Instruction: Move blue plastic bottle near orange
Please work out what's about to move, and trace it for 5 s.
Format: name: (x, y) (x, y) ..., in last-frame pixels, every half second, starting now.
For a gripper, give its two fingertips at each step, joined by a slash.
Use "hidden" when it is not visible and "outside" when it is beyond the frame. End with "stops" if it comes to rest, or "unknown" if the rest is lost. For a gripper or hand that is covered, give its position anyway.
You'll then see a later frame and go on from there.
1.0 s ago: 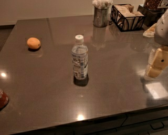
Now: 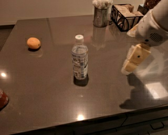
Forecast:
clear plastic bottle with blue label: (80, 59) (80, 59) (80, 59) (79, 58) (78, 57) (75, 53) (66, 42) (57, 34) (51, 31) (47, 32) (43, 33)
robot gripper with tan fingers: (124, 73)/(127, 34) (106, 72)/(111, 35) (89, 72)/(95, 36) (75, 70)/(82, 38) (69, 63)/(75, 43) (64, 54)/(69, 43) (55, 41)/(60, 32) (46, 32)/(51, 24) (40, 29)/(46, 21) (36, 30)/(42, 22) (33, 31)/(38, 23)

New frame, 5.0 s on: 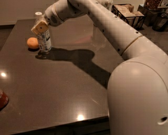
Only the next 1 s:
robot gripper with tan fingers: (33, 31)/(38, 23) (31, 34)/(37, 23) (30, 38)/(38, 21)

